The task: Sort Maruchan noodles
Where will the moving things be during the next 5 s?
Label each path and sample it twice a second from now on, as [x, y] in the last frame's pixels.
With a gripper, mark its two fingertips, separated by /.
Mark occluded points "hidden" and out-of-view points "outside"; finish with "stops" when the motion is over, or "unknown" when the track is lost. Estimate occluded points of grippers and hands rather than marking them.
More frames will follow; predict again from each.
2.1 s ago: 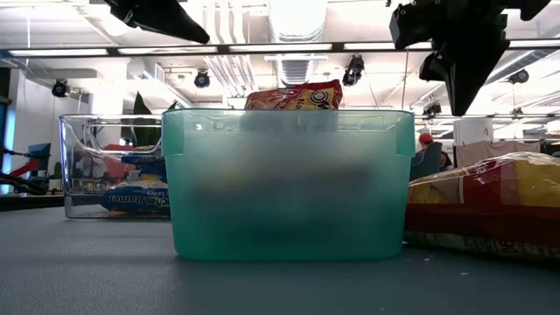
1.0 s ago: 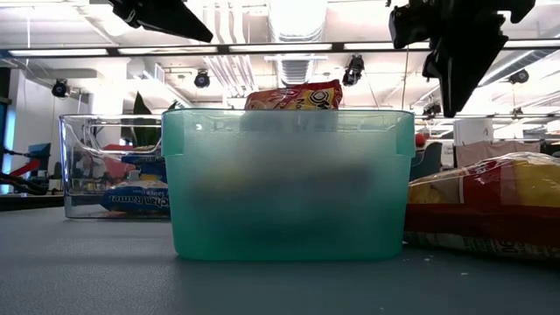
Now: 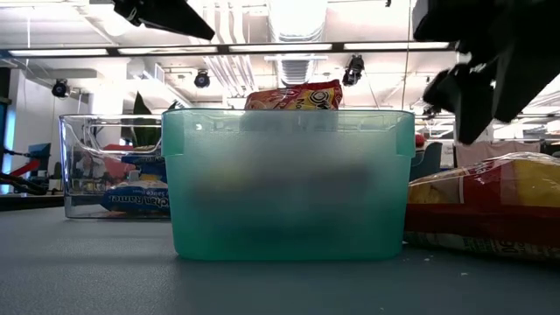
red and yellow beef ramen packet: [497, 207] [497, 207] [496, 205] [495, 203] [491, 197] [482, 184] [479, 187] [483, 203] stops
robot's left gripper: [213, 34]/[213, 34] [214, 31]/[214, 31] [218, 24]/[218, 24] [218, 23]/[218, 23] [220, 31]/[220, 31] [222, 30]/[222, 30] [223, 28]/[223, 28] [223, 27]/[223, 27] outside outside outside
robot's right gripper: [498, 121]/[466, 141] [534, 165]/[512, 192] [541, 183]/[522, 211] [516, 190]/[509, 203] [515, 188]/[515, 188] [469, 138]/[469, 138] [435, 96]/[435, 96] [422, 79]/[422, 79] [438, 105]/[438, 105] [494, 93]/[494, 93] [556, 63]/[556, 63]

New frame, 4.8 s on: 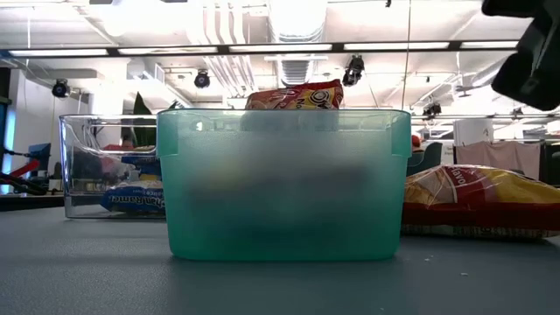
red and yellow beef ramen packet: [483, 203] [483, 203] [483, 203] [483, 203] [483, 203] [483, 203] [483, 203] [479, 203] [474, 203] [469, 202] [466, 202]
translucent teal plastic bin: [283, 184] [283, 184] [283, 184] [283, 184] [283, 184] [283, 184] [282, 184] [277, 184] [258, 184] [236, 184] [226, 185]
red and yellow beef ramen packet: [291, 127] [291, 127] [291, 127] [291, 127] [291, 127] [291, 127] [290, 128] [290, 130] [291, 134] [291, 139] [291, 143]
robot's left gripper: outside outside outside outside outside [511, 76]/[511, 76] [467, 140]/[467, 140] [463, 149]/[463, 149] [462, 150]/[462, 150] [427, 167]/[427, 167] [418, 180]/[418, 180]
robot's right gripper: [546, 74]/[546, 74] outside outside outside outside outside outside [506, 176]/[516, 205] [489, 181]/[498, 210] [506, 181]/[515, 205] [507, 172]/[515, 206]

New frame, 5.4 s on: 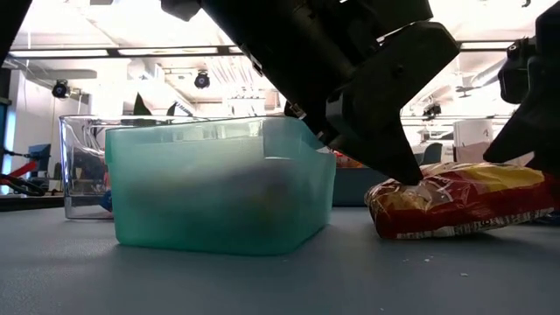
red and yellow beef ramen packet: [462, 200] [462, 200] [462, 201] [462, 203] [462, 203] [462, 203] [463, 203] [464, 200] [466, 198] [467, 182] [457, 72]
robot's left gripper: [408, 192]/[408, 192] [408, 193]/[408, 193] [410, 193]/[410, 193] [416, 189]/[416, 189] [418, 188]/[418, 188] [420, 186]/[420, 186] [433, 176]/[433, 176] [464, 131]/[464, 131] [409, 29]/[409, 29] [283, 12]/[283, 12] [259, 8]/[259, 8]
robot's right gripper: [489, 164]/[499, 200] [487, 167]/[497, 202] [476, 162]/[486, 200] [456, 173]/[468, 207] [455, 175]/[465, 202] [456, 179]/[465, 201] [460, 182]/[464, 195] [461, 179]/[464, 192] [464, 174]/[466, 182] [463, 162]/[463, 164] [452, 61]/[452, 64]

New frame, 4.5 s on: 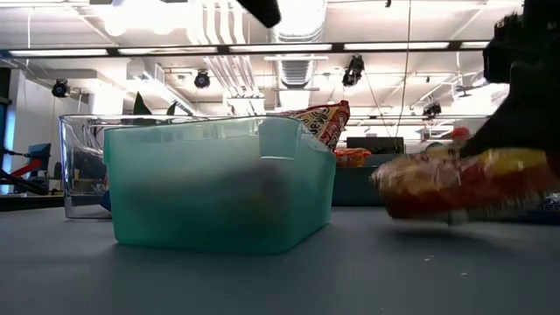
red and yellow beef ramen packet: [467, 182] [457, 72] [398, 47] [316, 69] [252, 95] [240, 117] [238, 120] [235, 124] [226, 128] stops
robot's left gripper: [283, 12]/[283, 12] [259, 8]/[259, 8] outside outside outside outside outside outside outside outside [251, 49]/[251, 49]
robot's right gripper: [463, 162]/[463, 164] [452, 61]/[452, 64] [406, 34]/[406, 37] [327, 38]/[328, 41] [275, 77]/[277, 79] [260, 90]/[263, 92] [258, 95]/[260, 97] [256, 99]/[259, 101] [251, 95]/[259, 102] [265, 53]/[280, 70] [342, 28]/[344, 33]

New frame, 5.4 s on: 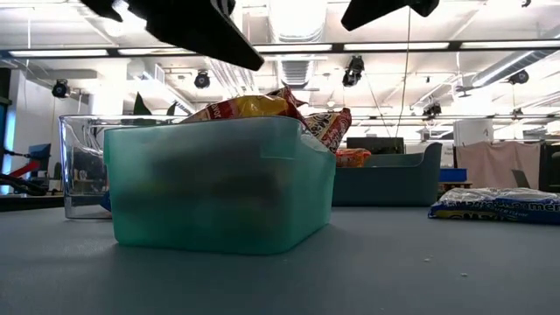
red and yellow beef ramen packet: [226, 130] [219, 131] [212, 132] stops
robot's left gripper: [261, 61]/[261, 61] [280, 98]/[280, 98] [297, 77]/[297, 77] [279, 98]/[279, 98] [278, 125]/[278, 125] [267, 42]/[267, 42] outside outside outside outside outside
robot's right gripper: [346, 28]/[346, 28] [346, 28]/[346, 28] outside outside outside [407, 40]/[407, 40] [458, 97]/[458, 97] [499, 153]/[502, 152] [494, 208]/[494, 201] [497, 214]/[496, 206] [480, 179]/[480, 179]

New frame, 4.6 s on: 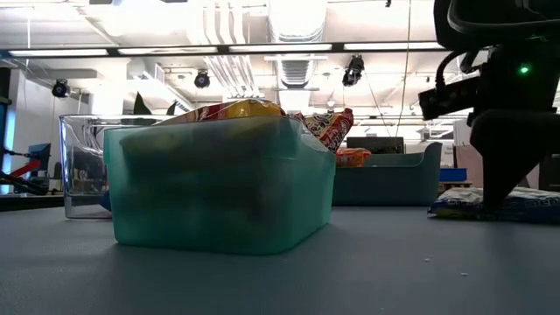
blue soy sauce ramen packet: [500, 205] [500, 205] [500, 205] [500, 205] [501, 204] [500, 203] [498, 197] [485, 169] [484, 201] [484, 210] [484, 210]
robot's left gripper: outside outside outside outside outside outside outside outside outside outside [479, 89]/[479, 89]
robot's right gripper: [492, 206]/[492, 202] [476, 169]/[476, 169] [476, 132]/[476, 135] [487, 168]/[489, 167] [504, 221]/[501, 208] [494, 217]/[493, 215] [493, 208]/[493, 207] [466, 139]/[466, 139] [467, 126]/[467, 126] [498, 142]/[498, 142] [513, 136]/[511, 153]

